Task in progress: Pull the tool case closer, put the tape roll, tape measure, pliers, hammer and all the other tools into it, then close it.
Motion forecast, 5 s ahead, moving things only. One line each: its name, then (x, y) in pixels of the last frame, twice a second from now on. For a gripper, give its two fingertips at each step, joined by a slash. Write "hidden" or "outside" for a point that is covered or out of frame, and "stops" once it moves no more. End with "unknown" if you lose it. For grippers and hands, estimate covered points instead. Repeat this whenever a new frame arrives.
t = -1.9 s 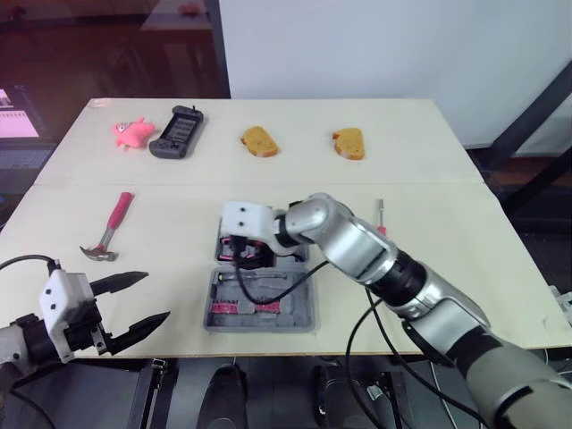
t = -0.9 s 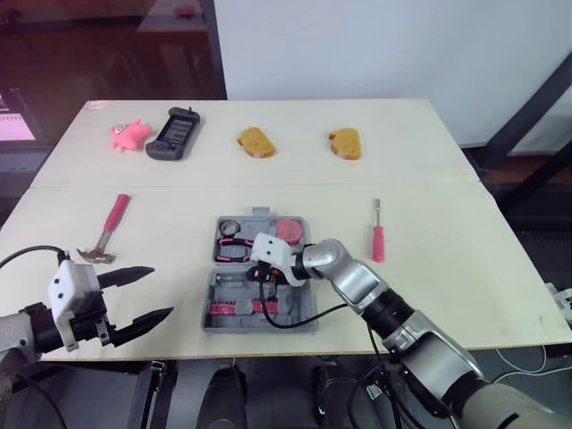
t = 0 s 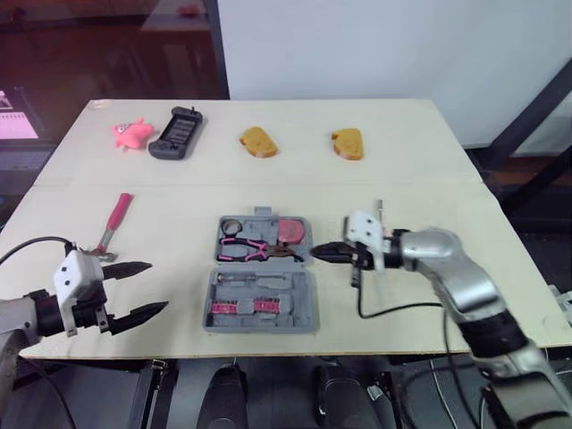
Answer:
pink-handled hammer: (110, 230) (110, 230) (110, 230) (110, 230) (110, 230) (117, 237) (134, 254) (151, 271) (162, 282) stops
left gripper: (152, 265)/(169, 302) (93, 254)/(120, 285) (39, 257)/(76, 269) (24, 241)/(65, 240) (75, 231)/(105, 226) (115, 247)/(133, 240) (132, 265)/(144, 259) (148, 283)/(155, 278) (156, 287)/(165, 281) (147, 268)/(170, 258) (134, 239)/(134, 282)
right gripper: (309, 254)/(310, 249) (410, 283)/(431, 251) (389, 256)/(407, 224) (349, 245)/(363, 209) (320, 249)/(331, 209) (316, 249)/(327, 210) (311, 251)/(321, 211) (306, 253)/(315, 213) (302, 253)/(310, 213) (299, 251)/(307, 211) (293, 251)/(301, 209)

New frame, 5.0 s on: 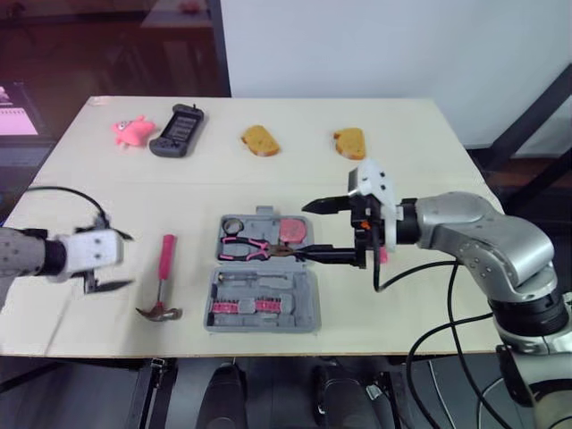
pink-handled hammer: (164, 282) (164, 282) (161, 282) (159, 282) (120, 288) (139, 289) (150, 293) (153, 294) (153, 294) (153, 294) (149, 292)
left gripper: (134, 239)/(134, 282) (172, 268)/(148, 275) (172, 266)/(159, 280) (173, 264)/(170, 284) (128, 281)/(127, 290) (149, 276)/(146, 282) (160, 279)/(156, 285) (152, 278)/(163, 283) (141, 275)/(169, 281) (151, 271)/(175, 275) (156, 267)/(168, 268)

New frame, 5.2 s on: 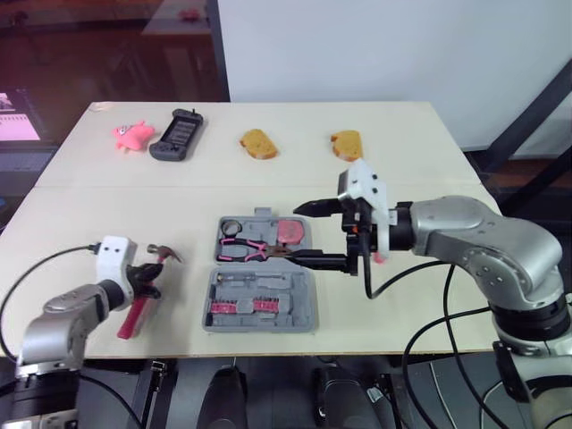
pink-handled hammer: (146, 291) (164, 249) (226, 261) (248, 270) (259, 280) (261, 287) (260, 291) stops
left gripper: (156, 267)/(163, 266) (201, 235)/(200, 240) (257, 259)/(254, 265) (277, 272)/(274, 278) (286, 282)/(283, 288) (292, 287)/(289, 293) (288, 286)/(286, 291) (275, 278)/(273, 282) (267, 281)/(265, 284) (268, 286)/(266, 289) (267, 286)/(265, 290)
right gripper: (283, 256)/(292, 211) (316, 268)/(324, 224) (348, 267)/(362, 226) (354, 269)/(371, 229) (352, 267)/(371, 227) (351, 265)/(369, 226) (348, 266)/(366, 226) (343, 269)/(359, 227) (341, 270)/(356, 229) stops

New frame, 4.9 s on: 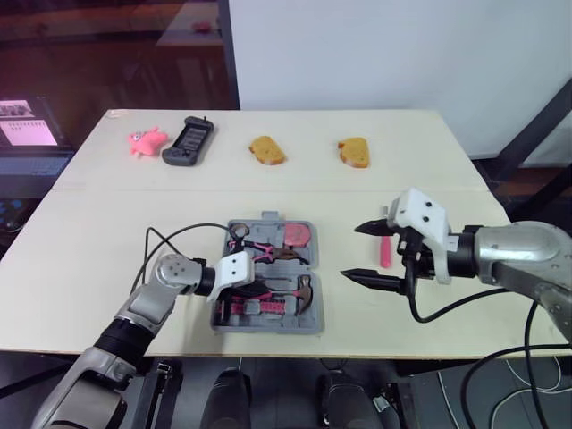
pink-handled screwdriver: (381, 237) (381, 237) (381, 237) (381, 237) (381, 237) (381, 237) (381, 237) (381, 245) (381, 257) (379, 268) (377, 280)
left gripper: (269, 289)/(267, 292) (260, 276)/(258, 280) (152, 266)/(170, 277) (65, 244)/(101, 260) (152, 219)/(175, 252) (189, 226)/(209, 265) (191, 233)/(211, 272) (187, 234)/(209, 272) (190, 233)/(210, 271) (196, 231)/(214, 270) (203, 230)/(219, 269)
right gripper: (340, 272)/(354, 230) (340, 268)/(355, 227) (401, 270)/(424, 240) (445, 265)/(474, 245) (403, 247)/(433, 228) (378, 224)/(400, 225) (359, 228)/(383, 230) (366, 237)/(380, 235) (372, 246)/(384, 238) (373, 253)/(391, 240) (375, 261)/(398, 242)

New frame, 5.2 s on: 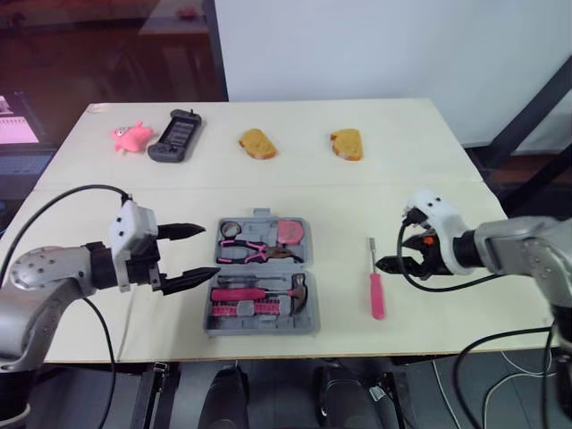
pink-handled screwdriver: (376, 285) (376, 285) (376, 285) (375, 285) (369, 286) (370, 274) (371, 271) (371, 271) (371, 271) (369, 264) (352, 243)
left gripper: (206, 229)/(221, 268) (206, 240)/(219, 282) (206, 240)/(219, 282) (206, 242)/(220, 283) (209, 243)/(223, 284) (211, 240)/(225, 282) (212, 237)/(225, 279) (212, 233)/(224, 275) (211, 233)/(221, 276) (205, 237)/(216, 279) (191, 244)/(204, 287)
right gripper: (375, 264)/(401, 243) (388, 288)/(366, 249) (387, 275)/(360, 264) (379, 279)/(370, 277) (365, 288)/(367, 279) (365, 275)/(372, 268) (364, 274)/(375, 263) (362, 277)/(377, 259) (359, 278)/(375, 258) (363, 266)/(371, 260) (348, 247)/(352, 239)

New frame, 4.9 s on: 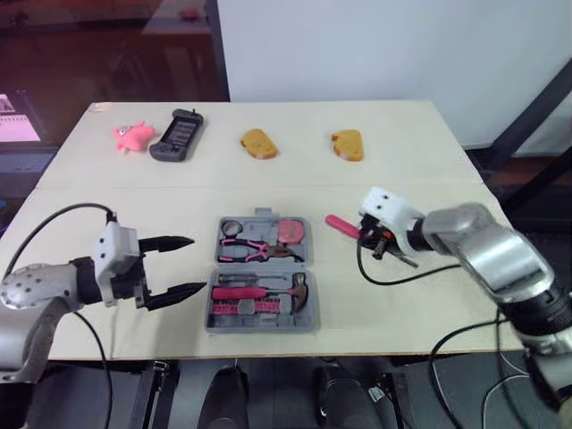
pink-handled screwdriver: (363, 238) (308, 266) (282, 299) (261, 311) (259, 316) (250, 318) stops
left gripper: (195, 240)/(207, 283) (174, 258)/(189, 302) (156, 296)/(170, 343) (147, 310)/(160, 359) (160, 313)/(177, 356) (166, 315)/(184, 358) (166, 313)/(185, 355) (168, 301)/(185, 342) (168, 302)/(182, 344) (172, 292)/(181, 323) (178, 280)/(181, 295)
right gripper: (358, 241)/(363, 233) (307, 271)/(309, 262) (281, 304)/(282, 295) (260, 315)/(261, 306) (256, 320)/(257, 311) (246, 322)/(248, 313) (238, 324)/(240, 314) (230, 314)/(231, 310) (232, 320)/(233, 316) (259, 305)/(260, 301) (293, 285)/(294, 281)

